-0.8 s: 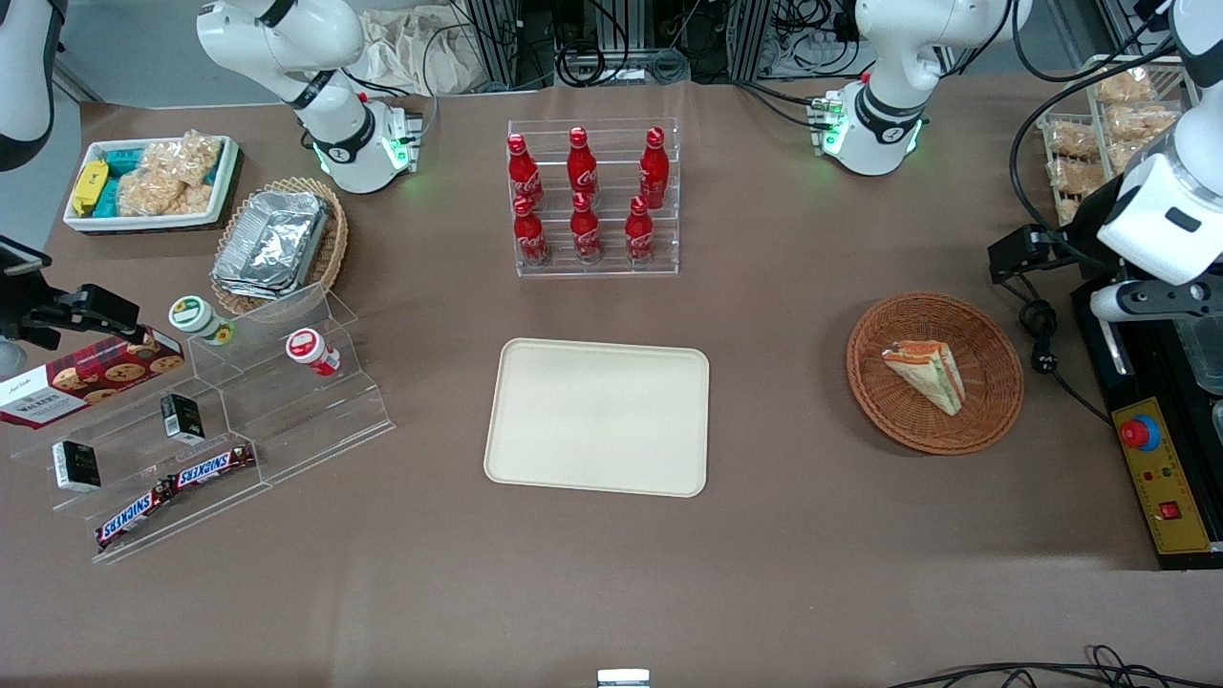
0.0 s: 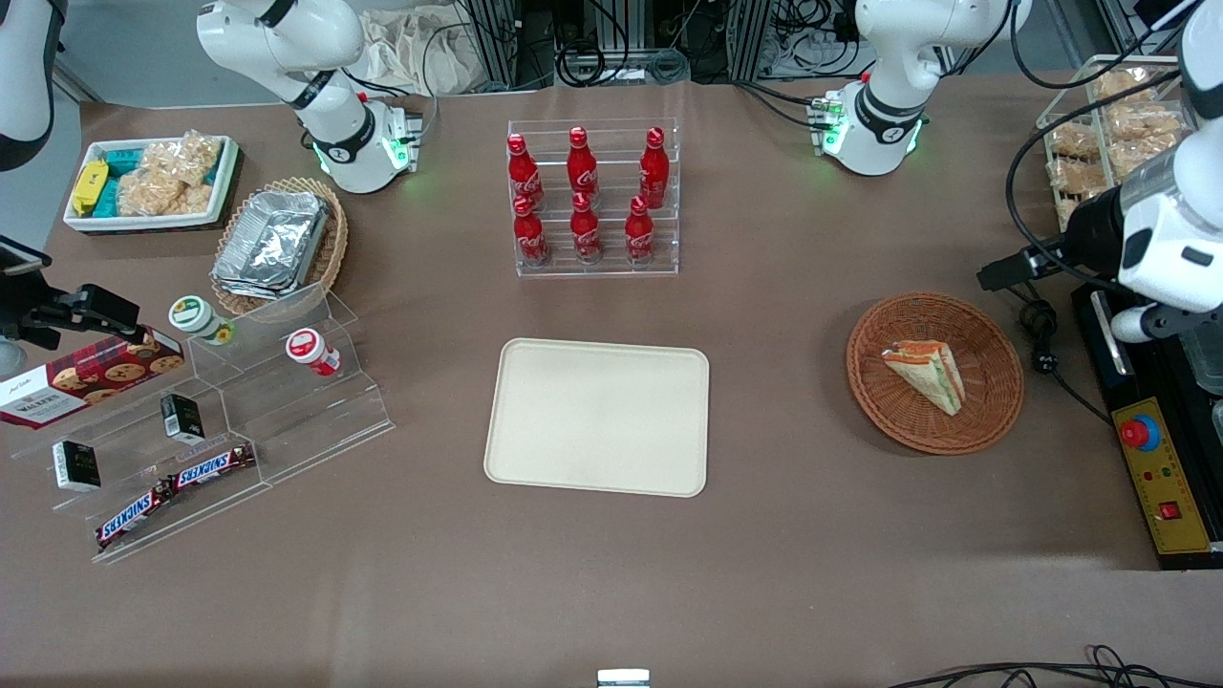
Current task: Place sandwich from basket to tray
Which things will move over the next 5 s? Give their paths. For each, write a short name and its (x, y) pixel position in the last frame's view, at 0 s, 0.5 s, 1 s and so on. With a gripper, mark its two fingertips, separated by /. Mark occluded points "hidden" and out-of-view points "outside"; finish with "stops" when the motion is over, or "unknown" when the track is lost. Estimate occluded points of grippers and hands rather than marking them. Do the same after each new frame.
wrapped triangular sandwich: (929, 373) (929, 373) (929, 373) (929, 373) (926, 375) (940, 359) (892, 357) (800, 371) (721, 387) (691, 408) (680, 417)
gripper: (987, 295)/(1051, 269) (968, 338)/(1018, 303) (928, 366)/(964, 331) (914, 387)/(945, 351) (911, 390)/(933, 364) (928, 375)/(940, 362) (915, 336)/(927, 329) (782, 345)/(794, 342) (705, 368)/(716, 368) (672, 396)/(683, 397) (669, 408)/(690, 410)

